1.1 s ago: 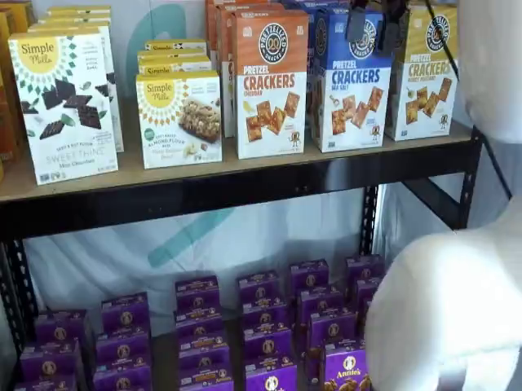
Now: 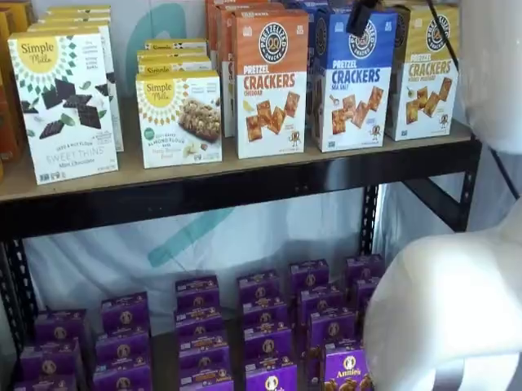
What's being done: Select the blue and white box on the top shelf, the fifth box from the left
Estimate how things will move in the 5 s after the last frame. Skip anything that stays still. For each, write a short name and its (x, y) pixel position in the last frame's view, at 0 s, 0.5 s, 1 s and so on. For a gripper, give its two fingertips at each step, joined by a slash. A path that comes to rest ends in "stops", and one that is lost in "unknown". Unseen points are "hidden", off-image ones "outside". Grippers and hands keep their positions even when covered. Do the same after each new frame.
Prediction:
gripper: (352, 30)/(358, 34) (345, 22)/(352, 26) (350, 26)/(357, 30) (349, 28)/(358, 34) (350, 22)/(360, 28) (350, 23)/(361, 32) (351, 25)/(365, 37) (349, 29)/(365, 44) (344, 34)/(359, 51) (343, 38)/(357, 54) (345, 40)/(357, 54)

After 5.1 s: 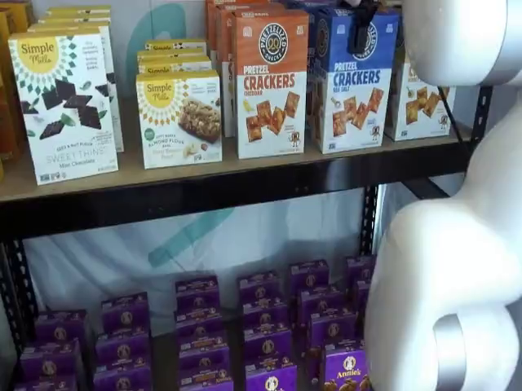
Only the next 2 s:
blue and white pretzel crackers box: (353, 80) (355, 80) (356, 79) (364, 81) (373, 93)
gripper: (345, 40)/(357, 54) (350, 37)/(363, 50) (351, 36)/(365, 48) (359, 36)/(374, 48) (368, 48)/(383, 61)

